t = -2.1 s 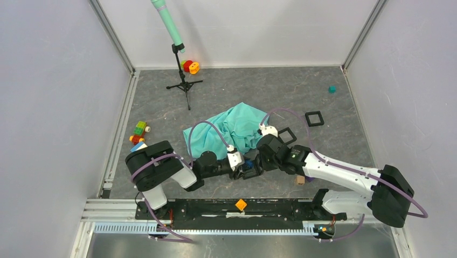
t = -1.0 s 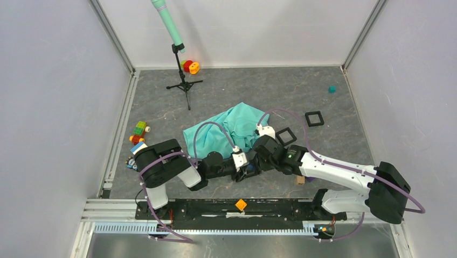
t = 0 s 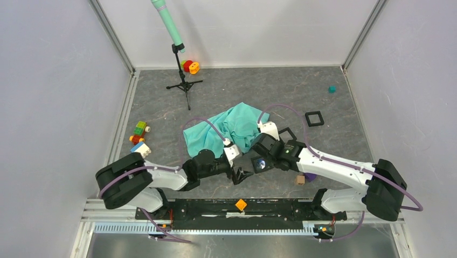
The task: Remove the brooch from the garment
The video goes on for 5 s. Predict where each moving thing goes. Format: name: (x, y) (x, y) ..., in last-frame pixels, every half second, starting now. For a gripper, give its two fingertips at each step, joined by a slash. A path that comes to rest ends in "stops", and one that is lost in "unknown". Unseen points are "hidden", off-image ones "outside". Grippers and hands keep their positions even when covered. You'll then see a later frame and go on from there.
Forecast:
black square display box with blue item: (261, 164) (262, 165) (263, 165) (263, 165) (263, 165) (263, 165) (263, 165) (268, 165) (269, 164) (283, 162) (296, 157)
robot's left gripper: (245, 154)/(253, 172) (232, 159)/(245, 164) (241, 166)/(244, 166) (250, 165)/(252, 166) (251, 165)/(253, 166) (251, 165)/(253, 166) (252, 166)/(253, 166) (254, 166)/(255, 166) (240, 154)/(242, 154) (211, 147)/(217, 147) (200, 142)/(213, 141)
robot's right gripper: (270, 158)/(271, 157) (268, 160)/(272, 159) (271, 153)/(274, 152) (270, 158)/(272, 158) (275, 156)/(278, 155) (272, 154)/(276, 153) (269, 157)/(269, 157) (267, 165)/(267, 165) (256, 168)/(257, 168) (274, 160)/(277, 159) (272, 147)/(280, 145)

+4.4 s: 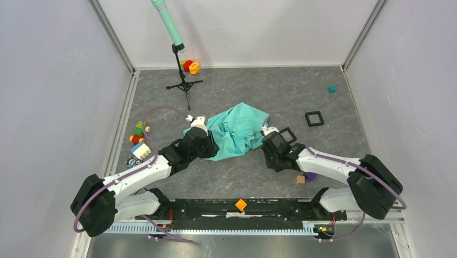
teal garment: (230, 133) (229, 134) (227, 135) (227, 135) (232, 131) (235, 117) (218, 94) (225, 94) (221, 83) (217, 120) (217, 138)
black square display box with blue item: (281, 162) (294, 157) (305, 153) (305, 153) (305, 153) (305, 153) (305, 153) (305, 153) (305, 153) (305, 153) hidden
robot's left gripper: (213, 147)/(218, 147) (201, 145)/(214, 144) (188, 132)/(202, 129) (193, 136)/(201, 134) (189, 131)/(189, 131) (165, 108)/(165, 108) (138, 77)/(138, 77) (144, 66)/(144, 66) (140, 51)/(140, 51) (166, 120)/(166, 120) (163, 122)/(163, 122)
robot's right gripper: (267, 163)/(270, 162) (278, 152)/(287, 151) (236, 127)/(247, 123) (237, 125)/(237, 125) (274, 99)/(274, 99) (290, 81)/(290, 81) (290, 58)/(290, 58) (286, 65)/(286, 65) (290, 46)/(290, 46) (255, 171)/(255, 171) (247, 160)/(257, 153)

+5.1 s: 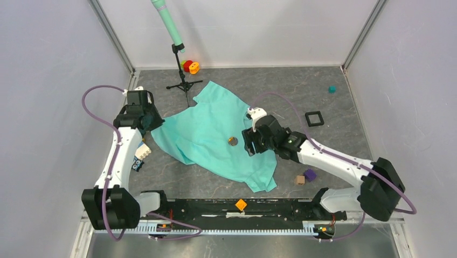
teal garment: (217, 138) (217, 139) (217, 144) (216, 148) (216, 148) (218, 148) (221, 150) (225, 152) stops
robot's left gripper: (160, 123)/(160, 123) (168, 123)/(187, 120) (217, 142)/(232, 148) (228, 147)/(241, 154) (229, 149)/(237, 154) (225, 149)/(232, 151) (235, 145)/(240, 146) (240, 145)/(244, 145) (239, 146)/(246, 146) (233, 144)/(240, 146) (232, 149)/(233, 150)
robot's right gripper: (246, 147)/(259, 140) (259, 150)/(267, 147) (255, 166)/(255, 166) (258, 165)/(258, 165) (258, 165)/(258, 165) (259, 164)/(266, 161) (246, 151)/(254, 145) (242, 154)/(245, 149) (240, 148)/(240, 148) stops

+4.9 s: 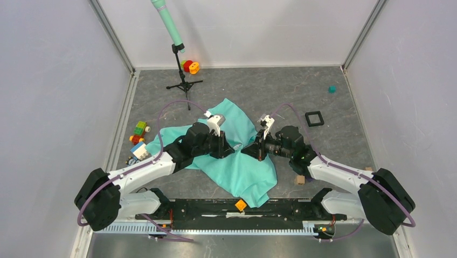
small round brooch: (238, 147) (238, 148) (238, 148) (238, 147) (238, 144) (237, 140) (237, 139) (237, 139) (236, 139) (234, 140) (232, 139)
robot's left gripper: (232, 149)/(234, 150) (230, 147)/(235, 149) (234, 149)/(236, 151) (235, 149)/(235, 149) (234, 145)/(234, 145) (233, 139)/(233, 139) (234, 139)/(234, 139) (235, 140)/(235, 140) (234, 140)/(234, 140) (232, 140)/(232, 140) (230, 139)/(230, 139)
robot's right gripper: (241, 150)/(241, 150) (241, 152)/(241, 152) (240, 153)/(240, 153) (241, 154)/(241, 154) (240, 156)/(247, 150) (241, 145)/(246, 141) (239, 139)/(242, 137) (239, 138)/(240, 137) (238, 139)/(239, 138) (236, 140)/(237, 139) (236, 146)/(240, 143)

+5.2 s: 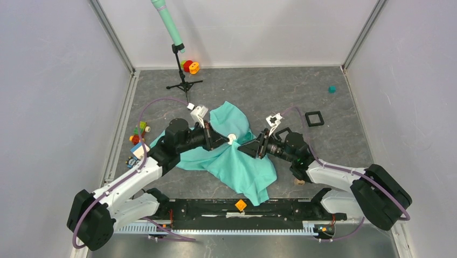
small round brooch: (231, 138) (226, 148) (222, 147) (230, 143) stops
robot's left gripper: (228, 139)/(228, 139) (224, 151)/(224, 151) (218, 143)/(218, 143) (228, 141)/(228, 141) stops
robot's right gripper: (238, 148)/(240, 146) (238, 135)/(238, 135) (245, 143)/(255, 136) (237, 150)/(240, 144) (233, 145)/(234, 142) (233, 143)/(233, 141) (231, 142)/(232, 141) (230, 143)/(231, 141) (230, 143)/(231, 142) (228, 145)/(229, 143) (229, 149)/(231, 142)

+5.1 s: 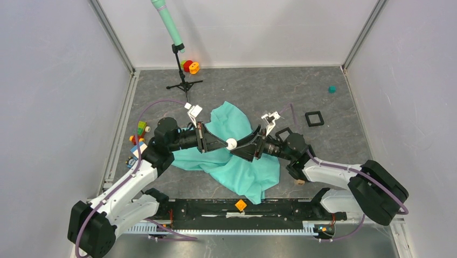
teal garment: (226, 153) (226, 153) (226, 153) (226, 153) (226, 153) (226, 153) (226, 153) (226, 153) (218, 146) (205, 132) (203, 125)
small round brooch: (231, 144) (231, 144) (231, 144) (230, 143) (229, 143) (229, 143) (230, 144) (239, 153) (232, 149) (213, 134) (214, 125)
robot's left gripper: (228, 144)/(228, 144) (228, 144)/(228, 144) (228, 144)/(228, 144) (227, 144)/(227, 144) (226, 143)/(226, 143) (227, 143)/(227, 143) (228, 145)/(228, 145) (230, 150)/(230, 150) (240, 163)/(240, 163) (206, 128)/(206, 128) (214, 115)/(214, 115)
robot's right gripper: (230, 150)/(232, 144) (233, 147)/(234, 144) (232, 145)/(232, 144) (231, 143)/(231, 143) (230, 142)/(231, 142) (231, 141)/(231, 140) (231, 140)/(233, 138) (244, 139)/(252, 136) (275, 145)/(295, 143) (284, 131)/(302, 131) (277, 134)/(293, 133)

